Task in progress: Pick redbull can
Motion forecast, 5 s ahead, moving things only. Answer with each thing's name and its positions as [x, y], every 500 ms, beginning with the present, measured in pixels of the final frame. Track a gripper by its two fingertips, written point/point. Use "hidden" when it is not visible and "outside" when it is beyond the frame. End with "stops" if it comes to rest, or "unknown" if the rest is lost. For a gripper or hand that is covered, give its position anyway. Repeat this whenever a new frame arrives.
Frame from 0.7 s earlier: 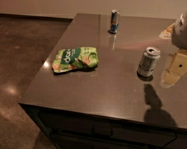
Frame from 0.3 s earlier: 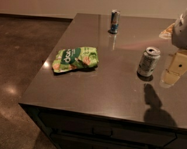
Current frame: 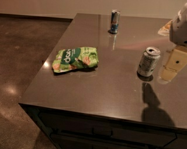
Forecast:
robot gripper: [163, 81]/[159, 33] [153, 67]/[162, 22] [146, 54]/[166, 16] [141, 43]/[168, 13] [136, 36]/[166, 11] [129, 33]/[159, 11] [122, 30]/[151, 10] [117, 28]/[144, 10] [115, 27]/[143, 10] [111, 24]/[138, 9] [107, 21]/[132, 9]

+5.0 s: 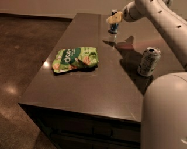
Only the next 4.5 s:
blue and silver Red Bull can: [115, 22] [115, 22] [115, 22] [115, 22] [115, 22] [115, 22] [116, 21] [116, 19] [113, 17] [112, 16]
robot gripper: [107, 21]/[132, 9] [105, 20]/[130, 9] [103, 19]/[127, 9] [102, 17]/[125, 8] [101, 17]/[124, 9] [108, 15]/[120, 12] [111, 14]/[120, 12] [111, 12]/[120, 10] [109, 10]/[117, 8] [107, 8]/[116, 6]

